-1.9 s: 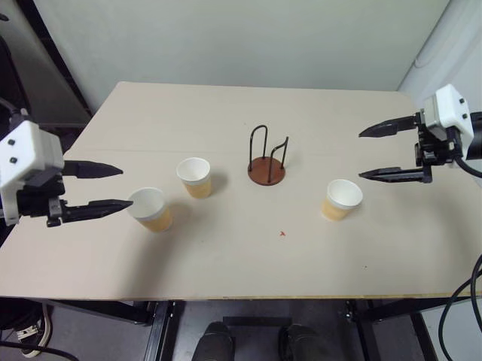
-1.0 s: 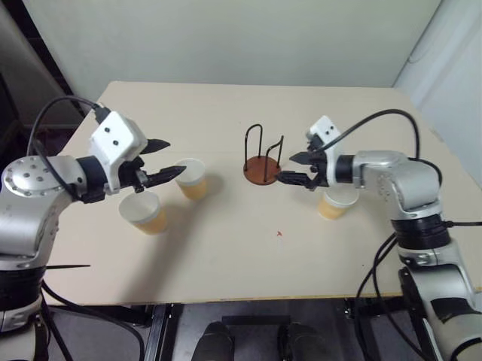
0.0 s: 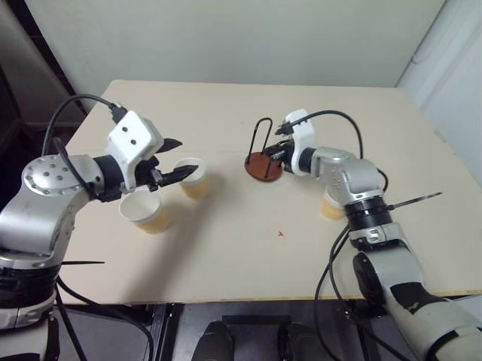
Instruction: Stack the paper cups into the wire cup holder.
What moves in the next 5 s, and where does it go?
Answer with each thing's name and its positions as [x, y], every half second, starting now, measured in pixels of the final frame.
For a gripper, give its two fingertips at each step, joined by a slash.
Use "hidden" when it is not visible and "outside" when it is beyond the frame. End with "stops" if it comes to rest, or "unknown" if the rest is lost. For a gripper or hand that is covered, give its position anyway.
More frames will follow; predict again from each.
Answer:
wire cup holder with wooden base: [267, 155] [272, 185] [277, 216] [279, 228] [277, 228] [276, 229] [276, 229] [276, 229] [271, 229] stops
yellow and white paper cup: [340, 200] [340, 200] [340, 200] [340, 200] [338, 201] [337, 201] [307, 168] [284, 200] [271, 220] stops
yellow and white paper cup: [145, 211] [145, 211] [145, 211] [145, 212] [144, 215] [143, 218] [142, 218] [142, 218] [136, 220] [132, 222] [130, 224]
yellow and white paper cup: [192, 179] [192, 179] [192, 179] [191, 180] [189, 181] [187, 182] [187, 183] [187, 183] [180, 183] [176, 183] [176, 183]
left gripper: [183, 144]/[199, 166] [194, 168]/[203, 194] [206, 193]/[208, 223] [209, 198]/[209, 229] [209, 191]/[211, 222] [209, 185]/[213, 216] [200, 179]/[205, 208] [194, 183]/[200, 213] [146, 192]/[150, 223] [120, 211]/[120, 241] [124, 227]/[126, 243]
right gripper: [267, 149]/[263, 153] [282, 182]/[280, 196] [296, 215]/[297, 239] [321, 224]/[327, 257] [330, 214]/[330, 237] [339, 204]/[334, 217] [320, 170]/[311, 186] [294, 189]/[300, 210] [262, 160]/[274, 200] [243, 133]/[251, 185] [245, 134]/[251, 186]

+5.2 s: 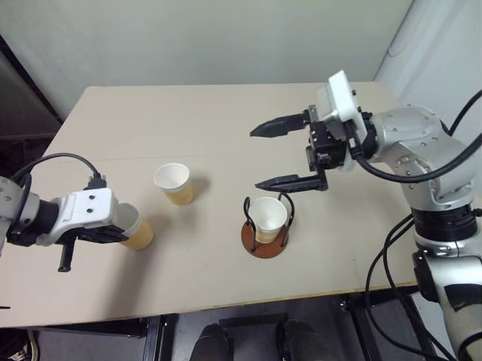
yellow and white paper cup: [268, 220] [271, 221] [274, 222] stops
yellow and white paper cup: [130, 226] [172, 218] [222, 209] [273, 200] [279, 217] [278, 217] [275, 217] [278, 217] stops
yellow and white paper cup: [176, 183] [179, 184] [182, 184] [185, 185] [184, 185] [181, 187] [186, 180] [225, 144] [266, 165] [271, 198] [279, 209]
left gripper: [125, 231]/[129, 238] [165, 222]/[167, 231] [214, 212]/[213, 222] [262, 203]/[259, 213] [258, 179]/[243, 199] [184, 175]/[178, 195] [184, 181]/[179, 201] [213, 146]/[224, 169] [249, 164]/[259, 189] [263, 199]/[257, 220] [272, 196]/[254, 218]
right gripper: [249, 135]/[255, 186] [283, 139]/[287, 190] [318, 143]/[320, 195] [352, 147]/[353, 201] [338, 144]/[338, 197] [291, 138]/[289, 187] [302, 143]/[301, 193] [335, 143]/[336, 196] [363, 146]/[362, 201] [364, 151]/[360, 206] [348, 146]/[347, 199]

